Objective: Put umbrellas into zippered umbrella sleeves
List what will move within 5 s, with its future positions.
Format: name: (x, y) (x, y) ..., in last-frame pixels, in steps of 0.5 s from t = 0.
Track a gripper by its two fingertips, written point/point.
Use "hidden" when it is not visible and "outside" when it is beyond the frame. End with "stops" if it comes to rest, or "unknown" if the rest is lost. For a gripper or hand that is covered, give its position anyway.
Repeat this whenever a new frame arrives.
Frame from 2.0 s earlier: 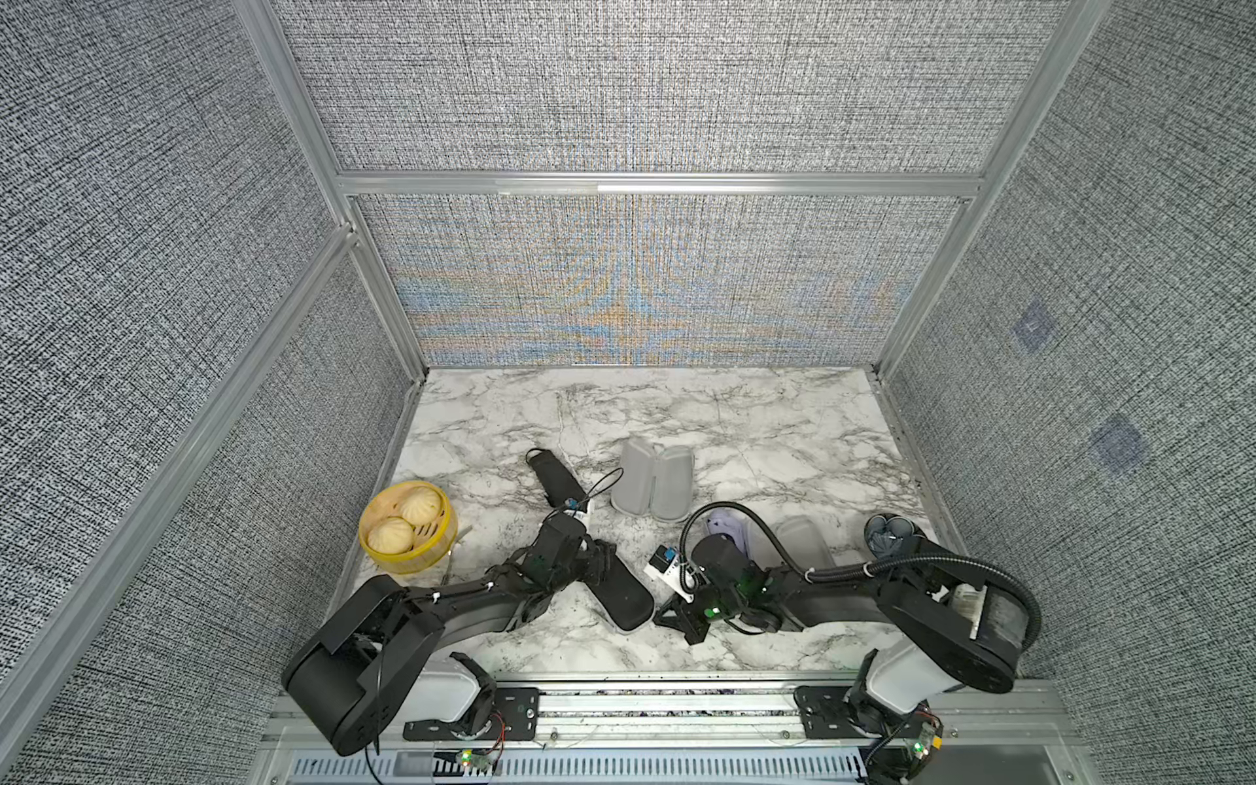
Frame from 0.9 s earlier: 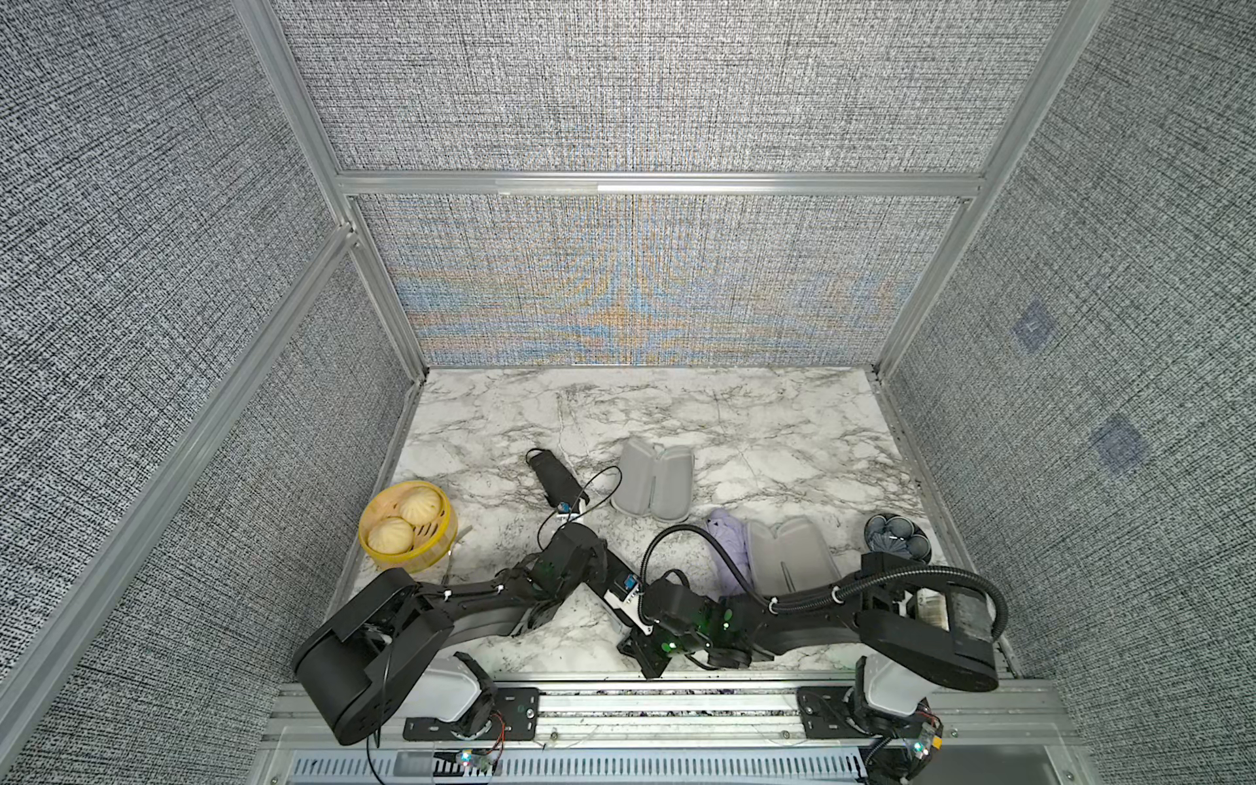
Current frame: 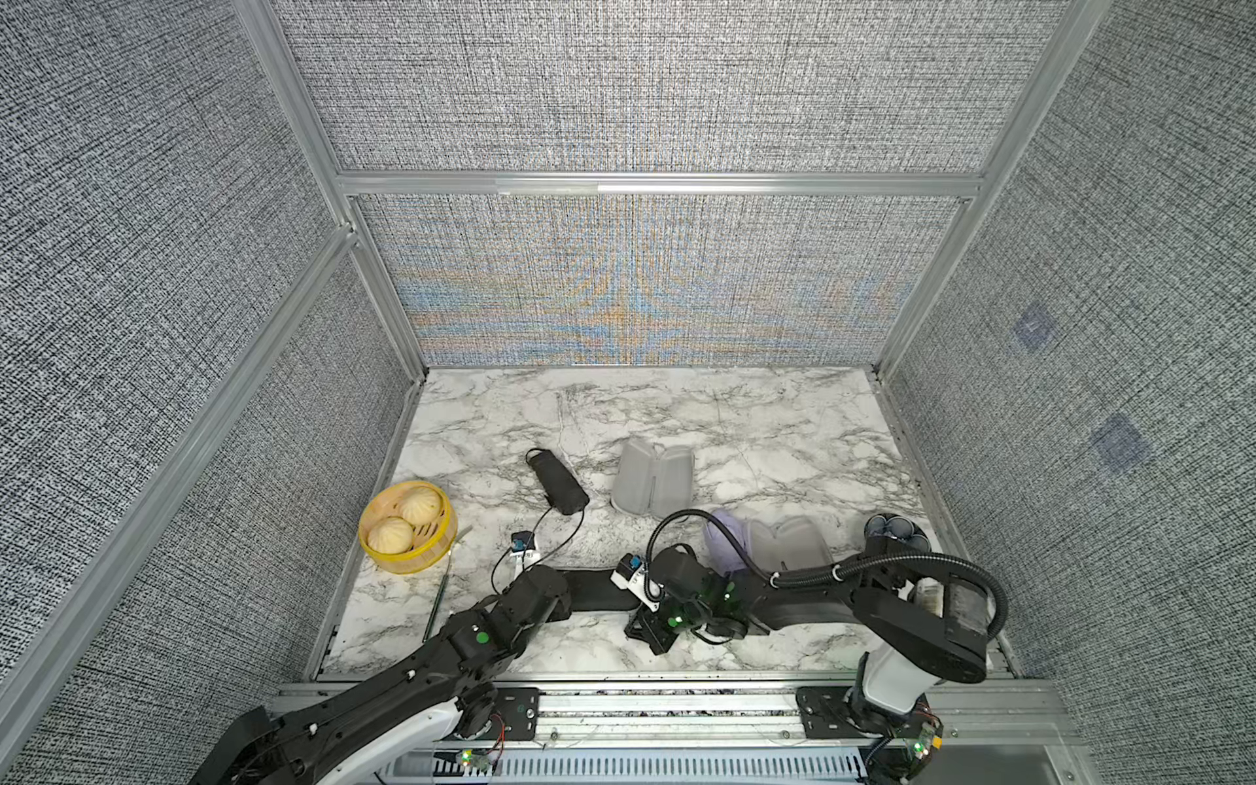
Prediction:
lavender zippered umbrella sleeve: (793, 563) (793, 563) (792, 565) (791, 567) (792, 567) (797, 567) (796, 567) (781, 569) (738, 576) stops
lavender folded umbrella: (730, 555) (730, 555) (730, 555) (732, 557) (736, 559) (736, 559) (729, 559) (710, 560) (691, 564) (707, 563) (716, 567)
robot's left gripper: (545, 580)/(569, 577) (521, 570)/(572, 564) (582, 537)/(634, 544) (689, 537)/(734, 553) (714, 542)/(751, 555) (717, 547)/(754, 558) (713, 550)/(736, 557) (702, 546)/(721, 553) (676, 550)/(694, 556) (695, 551)/(712, 556) (716, 554)/(734, 558)
robot's right gripper: (626, 630)/(628, 628) (635, 634)/(656, 608) (680, 561)/(717, 537) (749, 509)/(794, 508) (766, 528)/(812, 532) (779, 529)/(823, 536) (770, 539)/(811, 546) (748, 559)/(780, 566) (695, 568)/(726, 568) (739, 539)/(772, 544) (768, 532)/(801, 542)

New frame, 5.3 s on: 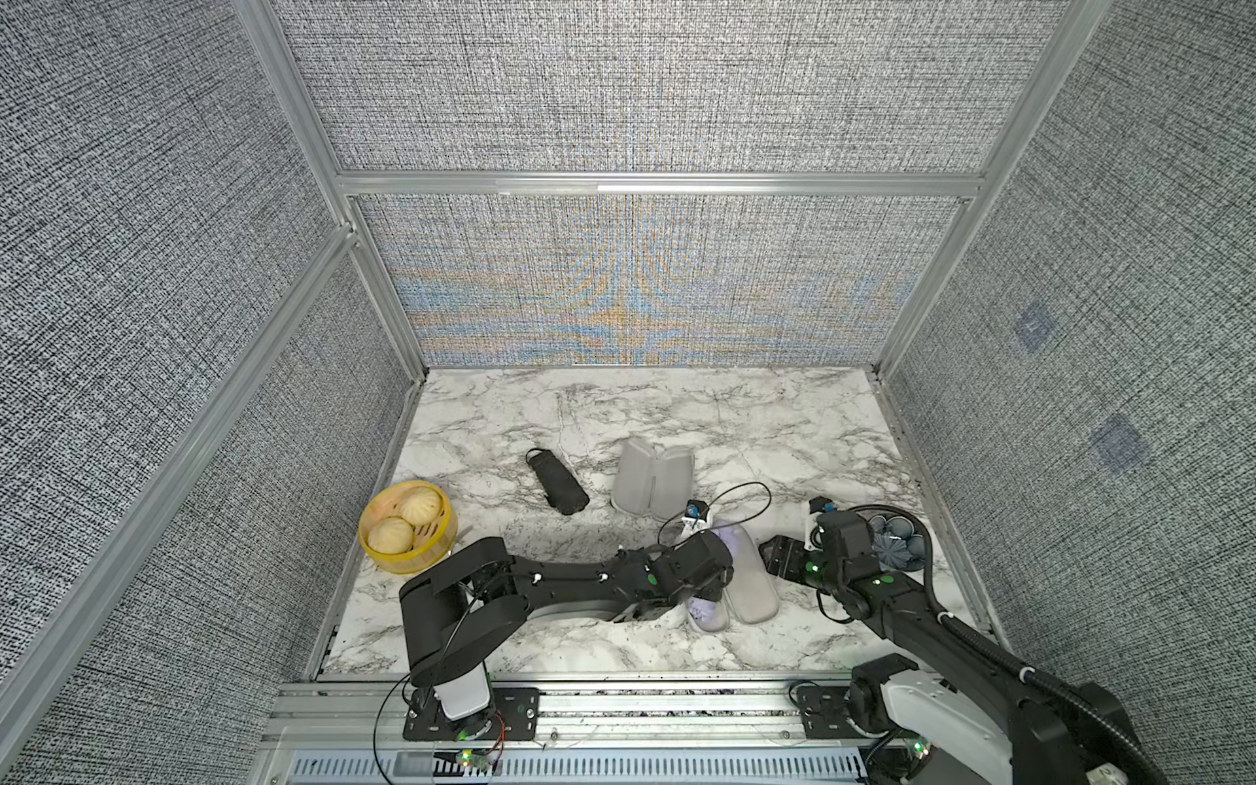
lavender zippered umbrella sleeve: (726, 579) (718, 573) (716, 573) (713, 573) (707, 573) (698, 571) (695, 572) (696, 577) (695, 580) stops
lavender folded umbrella: (714, 571) (706, 575) (704, 575) (697, 576) (689, 578) (678, 579) (674, 582) (678, 584) (683, 587) (683, 587) hidden
robot's left gripper: (704, 560)/(721, 564) (701, 551)/(718, 555) (685, 557)/(703, 561) (679, 554)/(709, 560) (676, 547)/(700, 553) (664, 545)/(690, 551) (654, 551)/(678, 556) (663, 562)/(684, 566) (678, 564)/(699, 569) (649, 558)/(670, 562) (646, 558)/(667, 562)
robot's right gripper: (760, 548)/(792, 557) (745, 557)/(773, 564) (747, 564)/(778, 570) (748, 562)/(780, 568) (749, 563)/(781, 568) (746, 556)/(777, 561) (742, 533)/(766, 536) (708, 551)/(726, 548) (712, 563)/(731, 559) (700, 555)/(722, 551) (690, 574)/(714, 567)

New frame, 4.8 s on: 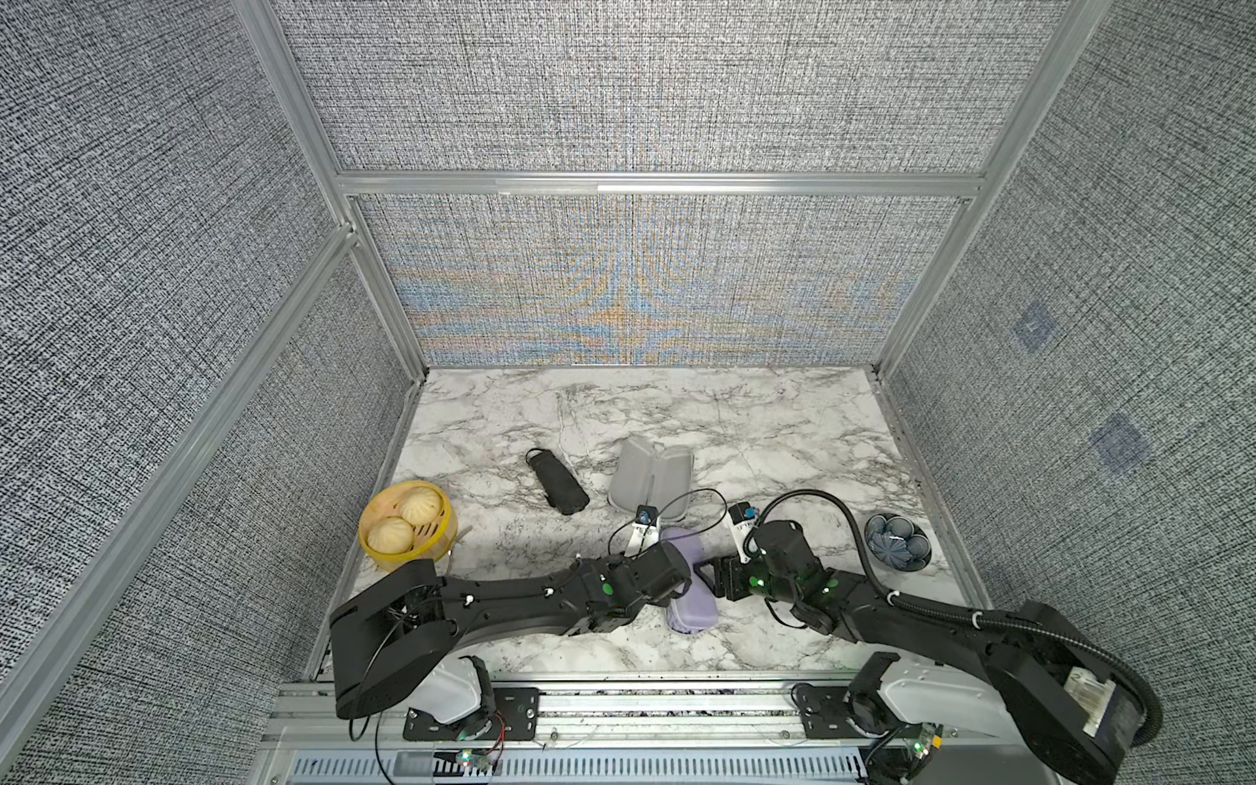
lavender zippered umbrella sleeve: (689, 583) (684, 586) (683, 587) (681, 585) (678, 582) (675, 579) (689, 583) (707, 576) stops
robot's left gripper: (644, 561)/(665, 565) (648, 565)/(674, 570) (660, 567)/(680, 569) (659, 569)/(674, 570) (657, 570)/(665, 570) (654, 565)/(665, 565) (647, 565)/(673, 569) (664, 579)/(702, 589) (679, 586)/(716, 596) (696, 589)/(717, 594) (700, 582)/(717, 586)
robot's right gripper: (694, 568)/(718, 561) (682, 582)/(707, 573) (694, 579)/(728, 572) (679, 582)/(708, 577) (672, 582)/(691, 580) (669, 576)/(680, 576) (688, 575)/(697, 575) (705, 566)/(713, 567) (710, 564)/(719, 565) (706, 577)/(725, 579) (712, 574)/(721, 576)

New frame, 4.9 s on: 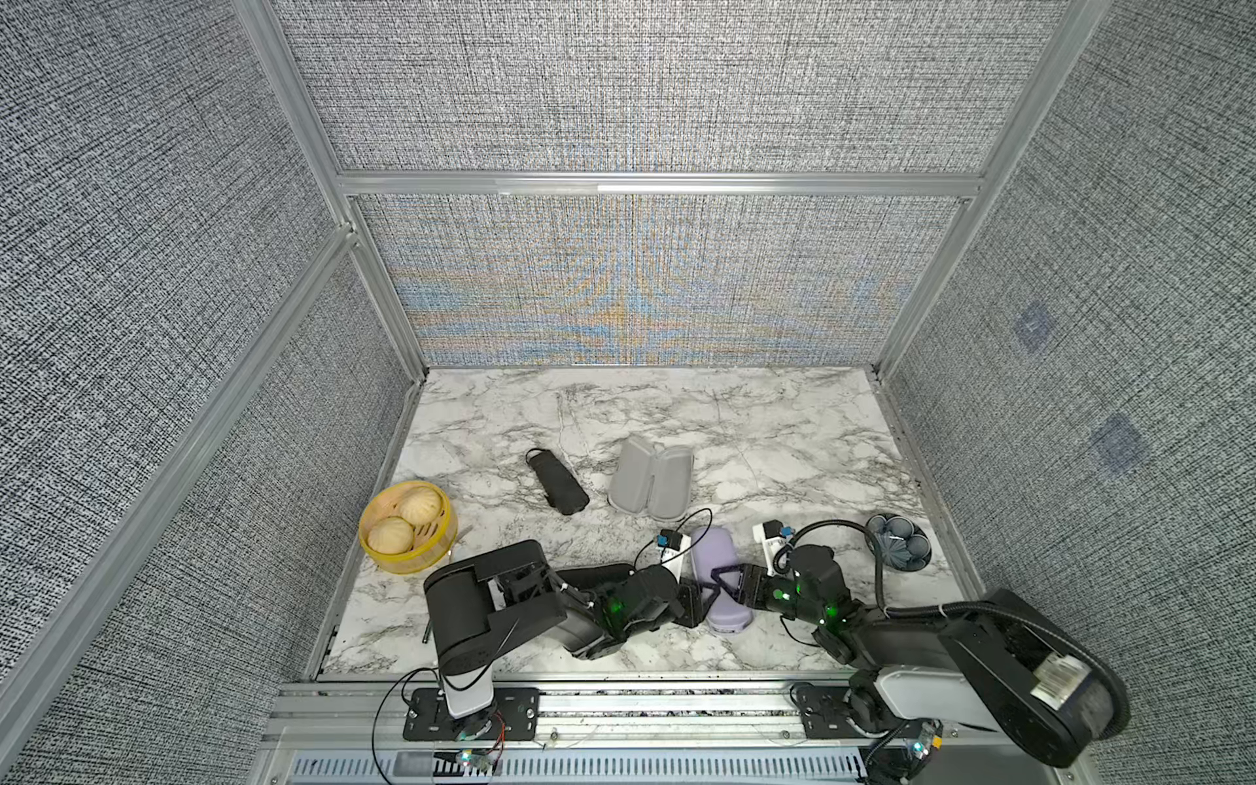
lavender zippered umbrella sleeve: (718, 579) (709, 576) (703, 563) (716, 553) (714, 556) (696, 557) (687, 568) (688, 583) stops
robot's left gripper: (701, 585)/(718, 588) (680, 578)/(708, 585) (672, 572)/(708, 583) (705, 563)/(741, 584) (709, 570)/(724, 577) (702, 575)/(715, 582) (670, 580)/(683, 586) (680, 597)/(690, 604) stops
robot's right gripper: (712, 576)/(725, 579) (704, 570)/(708, 572) (701, 548)/(704, 549) (711, 548)/(714, 547) (706, 552)/(712, 551) (711, 557)/(727, 554) (716, 569)/(735, 553) (703, 592)/(716, 563) (705, 582)/(719, 552) (702, 572)/(707, 558) (705, 565)/(706, 563)

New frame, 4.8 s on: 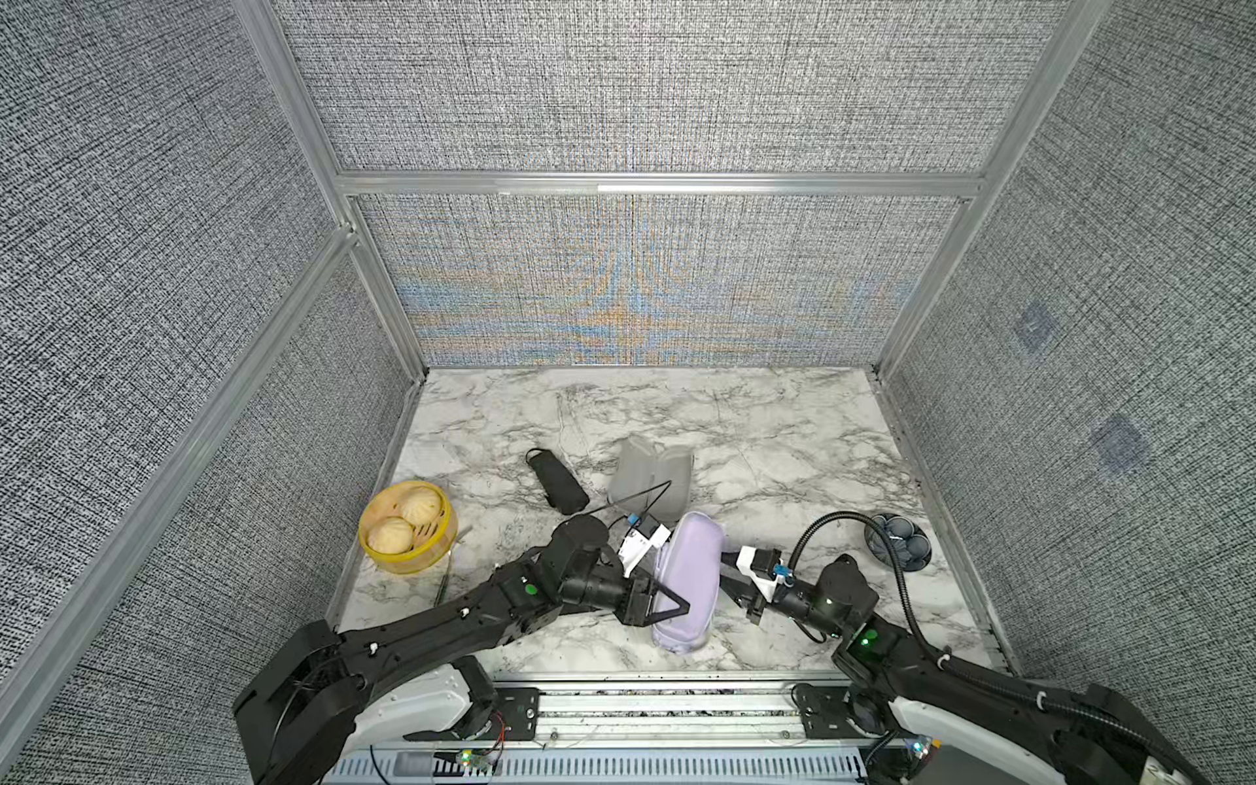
lavender zippered umbrella sleeve: (687, 583) (683, 581) (670, 562) (666, 560) (669, 563) (675, 563) (687, 555) (700, 570) (704, 567) stops
robot's left gripper: (678, 600)/(687, 608) (674, 597)/(683, 604) (662, 577)/(673, 581) (655, 573)/(667, 576) (658, 574)/(672, 575) (667, 575)/(680, 575) (676, 565)/(690, 564) (666, 539)/(690, 538) (679, 574)/(704, 580) (688, 578)/(699, 581) (699, 577)/(705, 578)
robot's right gripper: (703, 568)/(710, 552) (703, 567)/(703, 566) (694, 594)/(694, 593) (685, 614)/(685, 613) (683, 621)/(684, 620) (693, 621)/(694, 621) (690, 619)/(690, 618) (708, 627)/(709, 626) (721, 623)/(721, 623) (713, 627)/(714, 626) (707, 630)/(707, 630)

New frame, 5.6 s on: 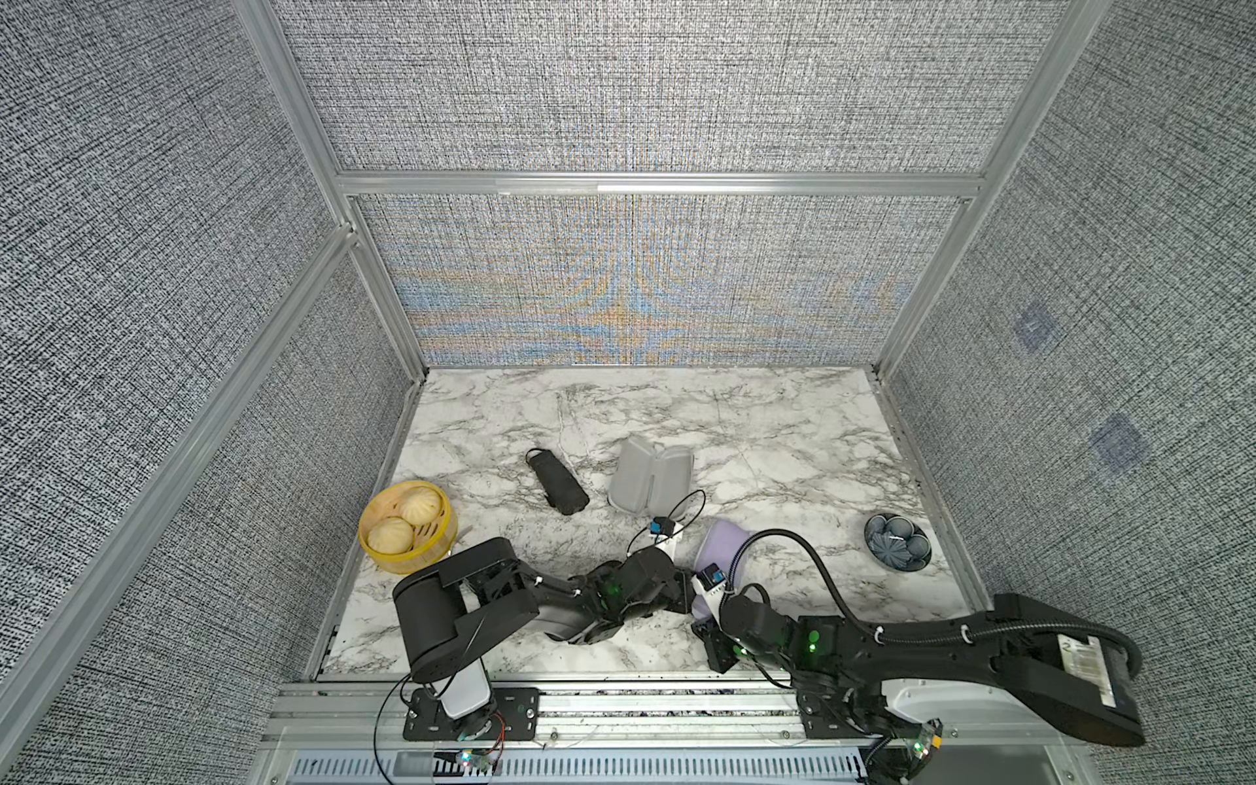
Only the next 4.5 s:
lavender zippered umbrella sleeve: (716, 571) (709, 573) (706, 570) (703, 569) (703, 574) (704, 578) (701, 579) (696, 577) (686, 571) (686, 570)
robot's left gripper: (697, 581)/(703, 582) (691, 588)/(698, 589) (658, 559)/(700, 566) (644, 532)/(684, 542) (662, 545)/(688, 550) (664, 541)/(684, 543) (669, 538)/(688, 539) (654, 544)/(672, 544) (629, 549)/(670, 552) (639, 550)/(681, 556)
robot's right gripper: (692, 629)/(693, 629) (701, 631)/(702, 630) (738, 621)/(739, 621) (743, 610)/(743, 609) (737, 614)/(737, 614) (729, 625)/(730, 625) (724, 636)/(725, 636) (724, 624)/(725, 623) (730, 605)/(730, 605) (730, 604)/(731, 604)

